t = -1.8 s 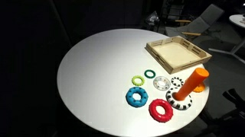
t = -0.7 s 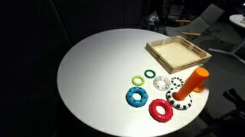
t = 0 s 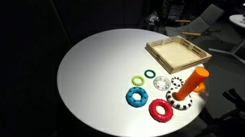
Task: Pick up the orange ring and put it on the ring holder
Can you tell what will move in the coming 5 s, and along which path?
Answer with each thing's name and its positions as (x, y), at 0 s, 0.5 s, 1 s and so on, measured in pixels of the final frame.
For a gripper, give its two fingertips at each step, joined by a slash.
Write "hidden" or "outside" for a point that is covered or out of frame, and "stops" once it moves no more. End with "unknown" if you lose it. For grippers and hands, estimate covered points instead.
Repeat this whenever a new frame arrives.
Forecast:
gripper: outside outside outside outside outside (241, 53)/(229, 59) (229, 63)/(219, 70) (222, 68)/(213, 76) (218, 71)/(209, 79) (214, 73)/(204, 82) (210, 74)/(201, 82)

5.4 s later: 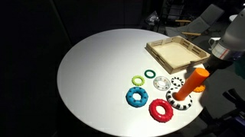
orange ring: (196, 85) (196, 82) (196, 78) (196, 74) (195, 62) (196, 56) (197, 51) (206, 57) (210, 66) stops
gripper: (208, 74)/(199, 82) (204, 76)/(197, 83) (199, 78)/(197, 80) (200, 72)/(198, 73) (200, 61)/(198, 61) (197, 51)/(195, 52) (200, 49)/(199, 50) (209, 54)/(208, 55) (212, 63)/(211, 64) (215, 66)/(214, 68) (211, 64)/(210, 65)

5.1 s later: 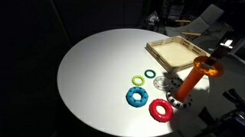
orange ring: (208, 66) (203, 63) (200, 61) (199, 60) (199, 59) (200, 61) (202, 64) (201, 67) (201, 69) (201, 71) (198, 77)
ring holder with orange post: (186, 88) (183, 86) (182, 85) (181, 85) (182, 86) (183, 88) (183, 87) (184, 88) (185, 89) stops
gripper: (210, 63)/(209, 64) (205, 60)/(204, 61) (202, 57)/(201, 59) (202, 57)/(201, 58) (202, 55)/(201, 56) (203, 57)/(202, 59) (205, 61)/(204, 62) (205, 63)/(204, 64) (203, 66)/(202, 67) (204, 67)/(203, 69) (207, 68)/(204, 71)

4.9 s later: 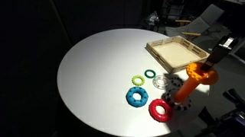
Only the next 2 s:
orange ring: (202, 73) (188, 88) (180, 97) stops
gripper: (206, 69)/(205, 71) (210, 64)/(205, 71) (213, 59)/(207, 67) (217, 55)/(208, 63) (214, 60)/(204, 69)

